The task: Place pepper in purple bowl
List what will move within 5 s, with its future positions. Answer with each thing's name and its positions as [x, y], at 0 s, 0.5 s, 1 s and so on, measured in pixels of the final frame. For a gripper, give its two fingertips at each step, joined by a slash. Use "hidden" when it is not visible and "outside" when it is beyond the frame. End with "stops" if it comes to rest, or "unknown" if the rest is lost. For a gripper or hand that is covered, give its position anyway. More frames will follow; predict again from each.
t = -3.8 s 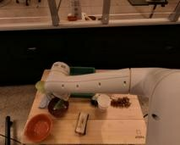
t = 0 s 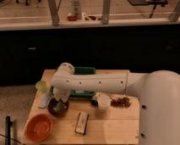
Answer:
robot's right gripper: [61, 102]/[59, 101] [61, 102]/[60, 101] [63, 102]/[58, 101] [69, 103]/[52, 100] [69, 104]/[49, 100] stops

